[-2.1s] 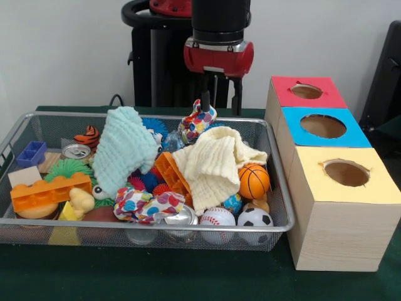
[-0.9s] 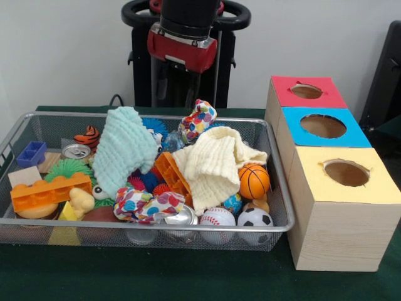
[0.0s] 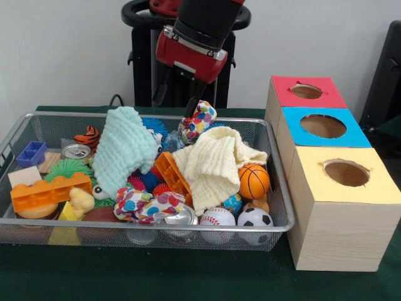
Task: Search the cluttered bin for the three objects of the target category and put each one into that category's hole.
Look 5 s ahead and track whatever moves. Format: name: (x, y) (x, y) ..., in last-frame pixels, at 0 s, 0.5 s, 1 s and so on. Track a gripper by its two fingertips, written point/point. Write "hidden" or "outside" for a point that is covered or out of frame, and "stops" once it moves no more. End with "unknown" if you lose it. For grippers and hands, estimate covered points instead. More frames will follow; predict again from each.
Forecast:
light blue cloth: (123, 149) (123, 149) (123, 149) (123, 150) (122, 153) (118, 158) (118, 160) (121, 161) (124, 162) (127, 160) (138, 153)
gripper: (179, 113)/(156, 103) (161, 121)/(139, 110) (140, 129)/(118, 118) (127, 136)/(107, 124) (116, 149)/(96, 138) (109, 158)/(90, 148) (109, 163)/(90, 153) (108, 162)/(107, 161) (110, 162)/(110, 162) (115, 157)/(115, 157) (139, 151)/(139, 151)

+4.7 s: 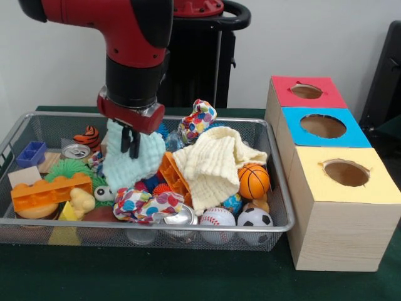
light blue cloth: (132, 155) (142, 152) (146, 149) (155, 149) (162, 154) (169, 159) (171, 162) (167, 161) (158, 155) (148, 148) (134, 139)
cream cloth: (215, 166) (215, 166) (217, 166) (224, 167) (231, 167) (235, 167) (237, 167) (237, 167) (232, 167) (228, 167) (228, 167)
orange toy brick: (177, 178) (178, 179) (180, 181) (187, 183) (195, 185) (200, 187) (202, 187) (200, 186) (195, 184) (192, 182) (191, 181)
gripper: (118, 156)/(118, 156) (140, 151)/(140, 151) (156, 164)/(156, 164) (175, 172)/(175, 172) (194, 173)/(194, 173) (203, 175)/(203, 175) (208, 176)/(208, 176) (206, 174)/(206, 174) (188, 156)/(188, 156) (161, 127)/(161, 127) (140, 116)/(140, 116)

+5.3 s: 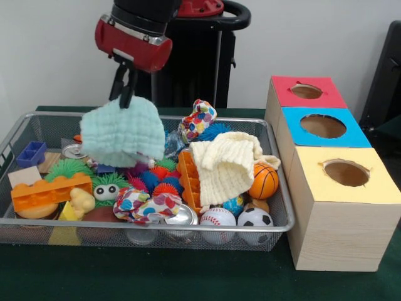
light blue cloth: (123, 132) (85, 138) (49, 148) (41, 177) stops
gripper: (114, 103)/(114, 103) (69, 104)/(69, 104) (25, 112)/(25, 112) (29, 124)/(9, 111) (26, 131)/(7, 119) (63, 139)/(45, 130) (105, 141)/(87, 134) (140, 131)/(121, 125) (172, 128)/(152, 123) (180, 130)/(160, 126) (179, 132)/(159, 127)

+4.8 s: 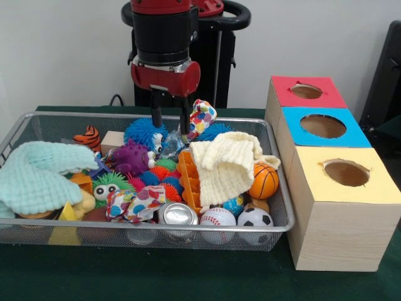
orange toy brick: (191, 181) (191, 181) (191, 181) (191, 181) (191, 181) (191, 181) (191, 181) (191, 181) (191, 181) (187, 182) (177, 178)
gripper: (178, 131)/(158, 127) (184, 130)/(164, 124) (181, 125)/(161, 119) (177, 124)/(157, 118) (173, 123)/(154, 117) (176, 122)/(156, 116) (182, 130)/(164, 124) (187, 141)/(170, 134) (183, 150)/(166, 142) (177, 152)/(161, 144) (167, 157)/(151, 148)

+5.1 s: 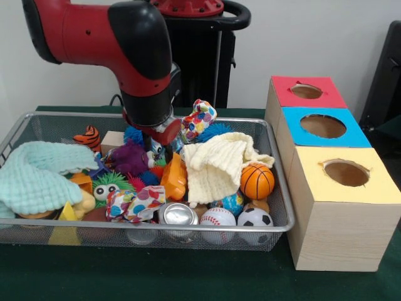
gripper: (165, 158)/(149, 149) (161, 161)/(147, 152) (167, 154)/(152, 146) (178, 147)/(162, 140) (181, 139)/(165, 132) (172, 133)/(155, 126) (176, 133)/(158, 126) (175, 133)/(157, 126) (177, 135)/(160, 129) (175, 141)/(157, 135) (173, 142)/(155, 136)

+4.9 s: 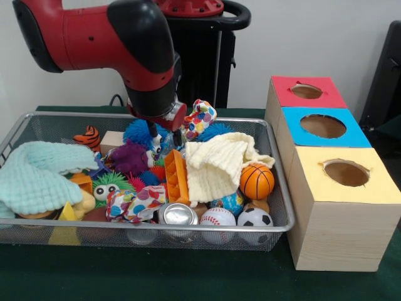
blue spiky toy with eyes: (145, 135) (146, 136) (146, 137) (147, 138) (147, 138) (145, 135) (141, 134) (140, 133) (136, 133) stops
gripper: (172, 142)/(155, 136) (176, 144)/(159, 137) (179, 144)/(162, 138) (180, 147)/(163, 141) (180, 149)/(163, 143) (180, 149)/(163, 143) (178, 149)/(178, 149) (183, 150)/(183, 150) (183, 149)/(182, 149) (191, 150)/(175, 145) (189, 148)/(173, 142)

